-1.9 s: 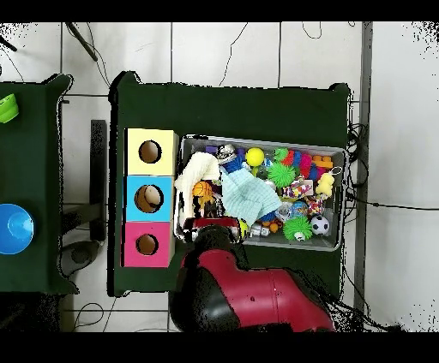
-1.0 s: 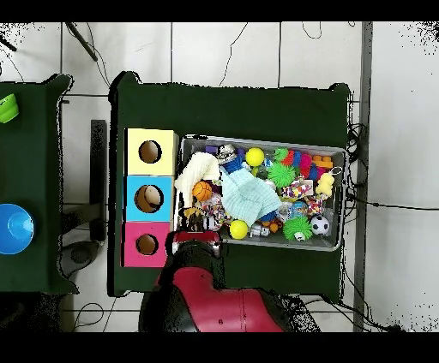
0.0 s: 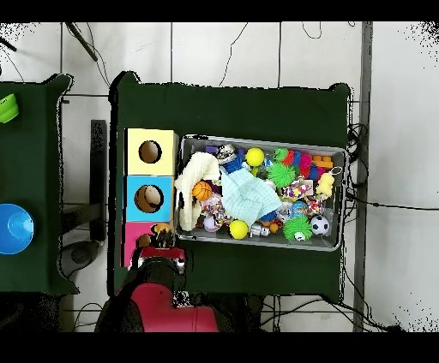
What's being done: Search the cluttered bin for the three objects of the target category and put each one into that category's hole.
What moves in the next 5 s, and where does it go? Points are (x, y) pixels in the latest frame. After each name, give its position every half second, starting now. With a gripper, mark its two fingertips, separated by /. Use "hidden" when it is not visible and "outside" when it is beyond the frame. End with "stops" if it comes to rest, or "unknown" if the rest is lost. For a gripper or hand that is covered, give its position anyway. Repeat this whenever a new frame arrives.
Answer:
small tan plush animal: (162, 231) (165, 228) (163, 227) (156, 229) (155, 227) (165, 220) (163, 219) (160, 219) (160, 218) (165, 218) (157, 224)
gripper: (171, 231)/(171, 231) (172, 230)/(172, 230) (172, 227)/(172, 227) (164, 230)/(164, 230) (164, 229)/(164, 229) (174, 221)/(174, 221) (175, 220)/(175, 220) (166, 221)/(166, 221) (169, 219)/(169, 219) (174, 219)/(174, 219) (166, 222)/(166, 222)

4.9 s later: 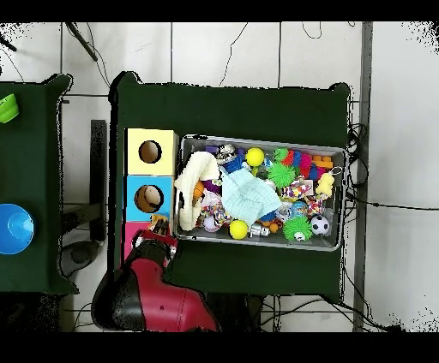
small tan plush animal: (160, 222) (145, 230) (144, 231) (150, 231) (155, 231) (154, 231) (150, 233) (146, 239) stops
gripper: (167, 221)/(167, 221) (154, 230)/(154, 230) (155, 232)/(155, 232) (164, 231)/(164, 231) (165, 232)/(165, 232) (165, 233)/(165, 233) (161, 233)/(161, 233) (154, 242)/(154, 242) (147, 245)/(162, 248) stops

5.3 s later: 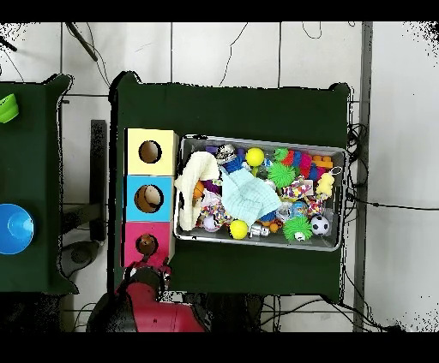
gripper: (156, 256)/(170, 258) (171, 263)/(185, 265) (181, 254)/(196, 255) (198, 207)/(213, 208) (220, 191)/(235, 190) (239, 199)/(253, 197) (249, 194)/(263, 191) (262, 181)/(275, 177) (266, 175)/(279, 170) (266, 166)/(279, 160) (284, 155)/(297, 148)

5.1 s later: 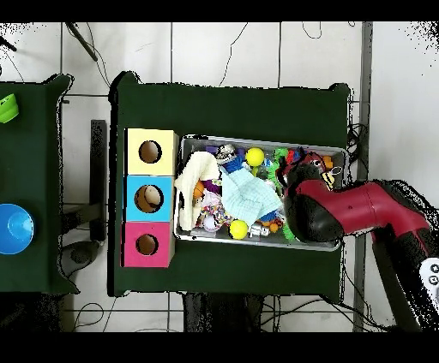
gripper: (289, 154)/(302, 147) (292, 152)/(306, 146) (282, 161)/(296, 160) (322, 172)/(337, 174) (359, 183)/(375, 185) (352, 177)/(368, 179) (344, 172)/(360, 174) (342, 172)/(358, 173) (340, 169)/(356, 170) (346, 169)/(363, 171) (341, 173)/(357, 175)

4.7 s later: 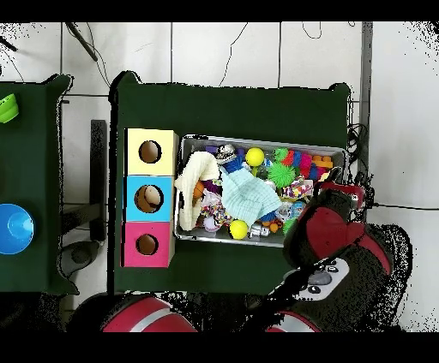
gripper: (346, 172)/(362, 174) (337, 175)/(352, 177) (324, 181)/(339, 183) (316, 181)/(331, 183) (311, 178)/(326, 180) (309, 173)/(324, 175) (312, 167)/(326, 168) (315, 161)/(330, 162) (307, 155)/(321, 156) (303, 158)/(317, 159) (310, 164)/(325, 164)

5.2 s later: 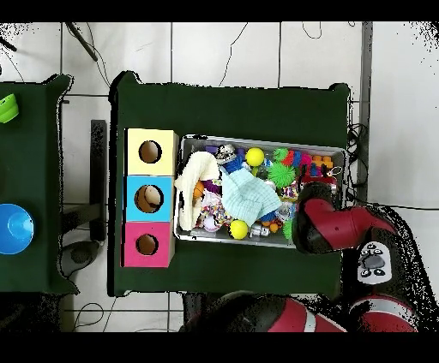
gripper: (313, 165)/(327, 165) (315, 163)/(329, 163) (313, 162)/(326, 162) (321, 167)/(335, 168) (331, 170)/(345, 172) (326, 173)/(340, 175) (311, 169)/(324, 170) (319, 181)/(333, 183) (322, 202)/(335, 205) (311, 204)/(324, 206) (312, 204)/(325, 206)

